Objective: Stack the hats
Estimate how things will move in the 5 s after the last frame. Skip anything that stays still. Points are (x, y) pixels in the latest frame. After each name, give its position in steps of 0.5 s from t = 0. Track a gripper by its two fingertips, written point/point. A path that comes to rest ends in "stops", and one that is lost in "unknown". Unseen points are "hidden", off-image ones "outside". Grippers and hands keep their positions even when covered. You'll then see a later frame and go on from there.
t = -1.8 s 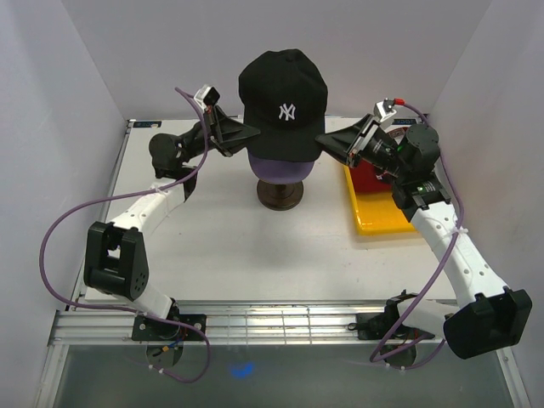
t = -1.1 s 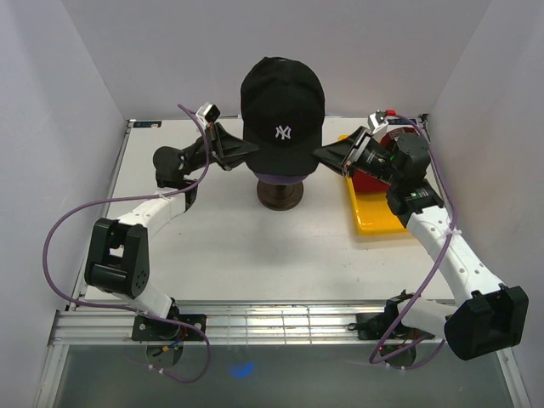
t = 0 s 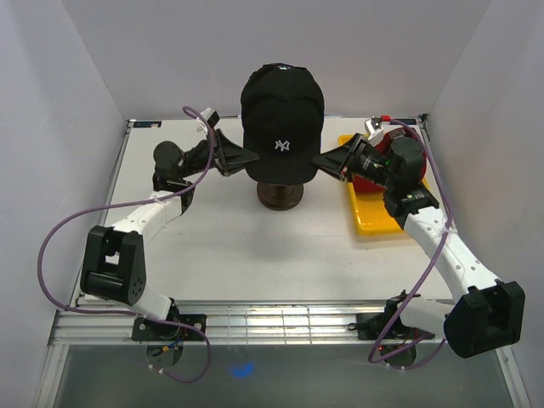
red LA baseball cap: (386, 162) (386, 162) (386, 162) (386, 162) (386, 162) (386, 162) (386, 162) (386, 162) (386, 162) (386, 162) (403, 162)
robot's left gripper: (261, 159)/(261, 159) (260, 161)/(260, 161) (258, 166)/(258, 163) (254, 168)/(255, 163) (252, 166)/(253, 163) (247, 163)/(251, 158) (239, 163)/(244, 160) (220, 147)/(227, 144) (210, 137)/(218, 136) (209, 136)/(218, 136) (215, 132)/(223, 136)
robot's right gripper: (310, 160)/(311, 162) (310, 161)/(311, 162) (309, 161)/(310, 163) (310, 161)/(311, 163) (310, 159)/(312, 161) (315, 158)/(322, 166) (320, 150)/(328, 157) (385, 150)/(400, 162) (395, 177)/(413, 189) (397, 182)/(413, 193) (409, 177)/(409, 177)

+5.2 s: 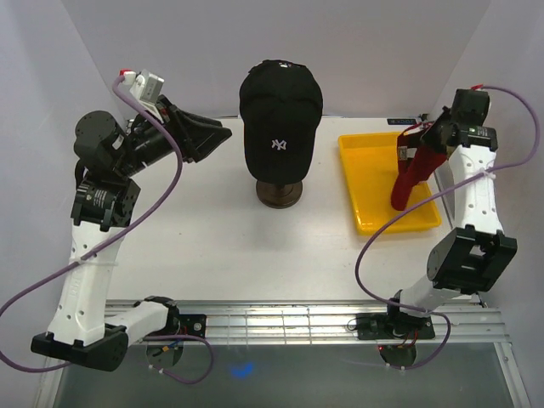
red LA baseball cap: (418, 163) (422, 118) (418, 132) (414, 140) (414, 137) (419, 135) (423, 130) (363, 73) (331, 52) (317, 56) (303, 58)
robot's left gripper: (222, 123)/(231, 130) (312, 132)/(323, 145) (383, 183)/(400, 200) (399, 162)/(421, 177) (402, 170)/(421, 183) (405, 178)/(414, 185) (406, 176)/(406, 176) (348, 106)/(348, 106) (307, 76)/(307, 76) (292, 79)/(292, 79) (277, 90)/(277, 90)
robot's right gripper: (425, 143)/(425, 143) (439, 106)/(439, 106) (437, 116)/(437, 116) (431, 125)/(431, 125) (429, 125)/(429, 125) (428, 123)/(428, 123) (421, 111)/(436, 125) (429, 86)/(449, 105) (388, 113)/(388, 131) (351, 92)/(339, 110) (337, 93)/(332, 98)

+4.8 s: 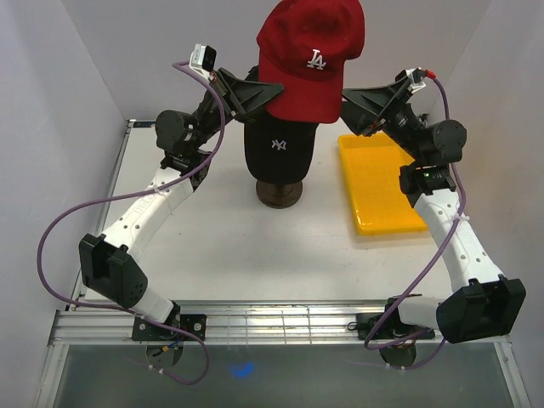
red LA baseball cap: (309, 57) (294, 58) (282, 58) (281, 70) (282, 78) (283, 86) (282, 95) (282, 100) (281, 105) (281, 108) (282, 112)
robot's left gripper: (283, 85)/(283, 85) (265, 84)/(265, 84) (259, 90)/(259, 90) (258, 100)/(258, 100) (258, 107)/(258, 107) (259, 118)/(259, 118) (259, 128)/(259, 128) (259, 135)/(259, 135) (259, 139)/(259, 139) (259, 142)/(259, 142) (259, 147)/(259, 147)
robot's right gripper: (343, 90)/(333, 101) (325, 84)/(322, 88) (316, 79)/(313, 84) (314, 95)/(311, 99) (315, 105)/(312, 109) (313, 113)/(310, 117) (312, 121)/(309, 125) (312, 127)/(309, 131) (312, 131)/(308, 136) (310, 136)/(307, 140) (308, 142)/(307, 143)

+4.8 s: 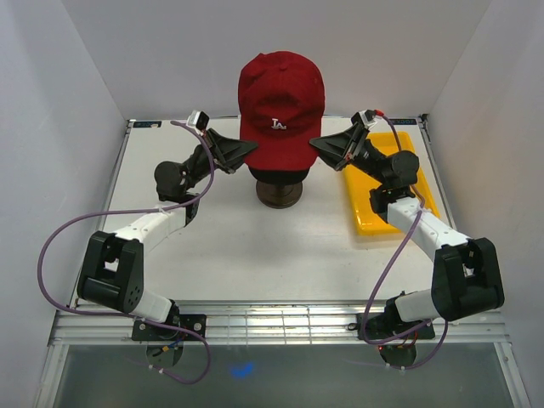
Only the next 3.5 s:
robot's left gripper: (259, 145)/(259, 145) (260, 151)/(260, 151) (260, 156)/(260, 154) (258, 169)/(258, 163) (257, 168)/(257, 163) (257, 168)/(257, 165) (255, 165)/(256, 160) (245, 150)/(249, 145)
robot's right gripper: (309, 140)/(308, 142) (309, 146)/(309, 147) (309, 149)/(308, 151) (311, 146)/(310, 148) (311, 143)/(311, 147) (311, 145)/(312, 148) (313, 142)/(316, 148) (327, 133)/(330, 140)

